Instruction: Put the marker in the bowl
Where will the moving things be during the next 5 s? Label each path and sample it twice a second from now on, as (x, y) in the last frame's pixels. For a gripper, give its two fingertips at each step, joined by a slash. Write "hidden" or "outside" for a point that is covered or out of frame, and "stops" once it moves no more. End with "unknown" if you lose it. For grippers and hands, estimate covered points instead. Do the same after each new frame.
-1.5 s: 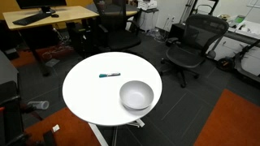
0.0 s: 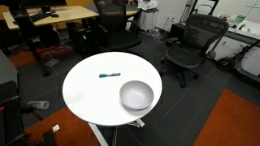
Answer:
gripper: (41, 46)/(34, 33) (59, 50)/(55, 39) (75, 56)/(73, 46) (89, 61)/(88, 51) (98, 66)/(97, 57) (103, 71)/(102, 62) (106, 75)/(105, 66) (109, 77)/(108, 68) (110, 79)/(109, 70) (111, 78)/(110, 74) (111, 77)/(111, 75)

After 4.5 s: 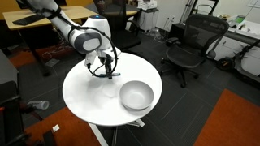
teal-capped marker: (110, 75) (110, 74) (114, 70) (120, 65) (126, 60) (132, 66) (136, 76) (137, 85) (135, 95) (135, 100) (135, 100)
gripper: (111, 78)/(110, 73) (111, 77)/(111, 75) (112, 67)/(112, 65) (116, 58)/(116, 56) (126, 59)/(125, 57) (134, 67)/(133, 65) (138, 79)/(137, 76) (138, 89)/(138, 86) (140, 93)/(139, 87) (144, 88)/(140, 75) (140, 73)/(135, 61)

